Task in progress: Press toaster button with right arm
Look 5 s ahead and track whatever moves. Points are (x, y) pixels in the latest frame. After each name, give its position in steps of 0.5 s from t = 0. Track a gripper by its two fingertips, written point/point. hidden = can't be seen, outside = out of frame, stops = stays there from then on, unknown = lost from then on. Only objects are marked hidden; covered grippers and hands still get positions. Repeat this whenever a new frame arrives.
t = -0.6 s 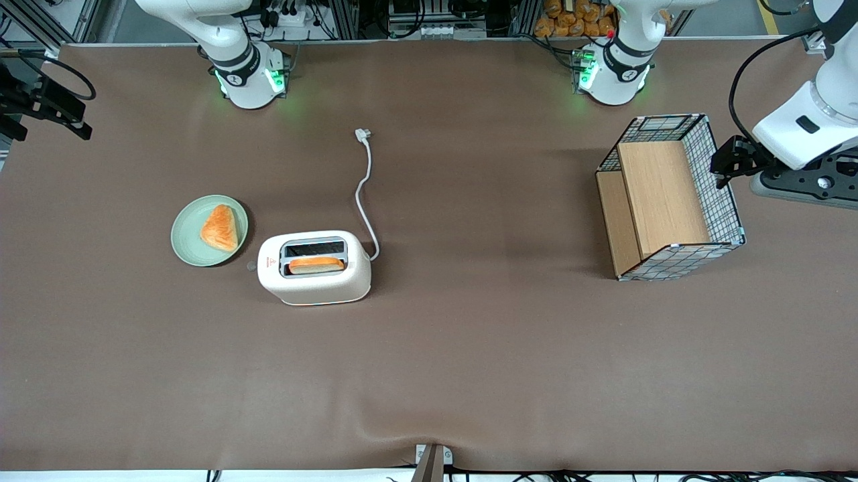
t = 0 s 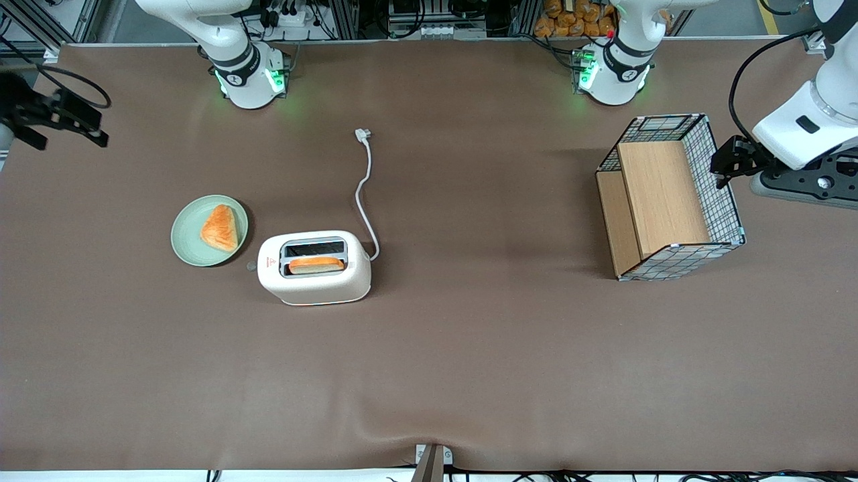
gripper: (49, 145)/(104, 142) (136, 194)/(177, 189) (206, 225)/(220, 224) (245, 254)/(245, 254) (253, 263)/(253, 263) (258, 266)/(258, 266) (262, 268)/(262, 268) (266, 270)/(267, 270) (268, 271)/(268, 271) (258, 274)/(267, 273) (218, 253)/(231, 251)

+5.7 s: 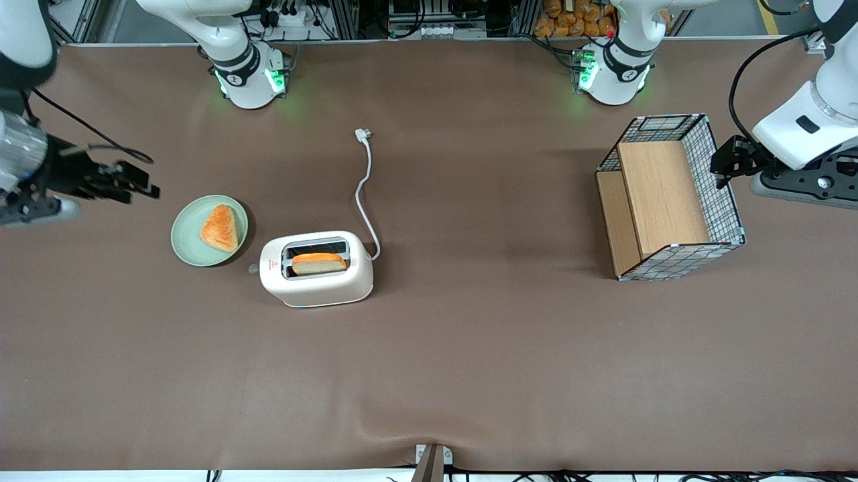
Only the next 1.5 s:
gripper: (136, 200)/(161, 195) (89, 176)/(128, 169) (68, 162)/(119, 154) (64, 156)/(115, 148)

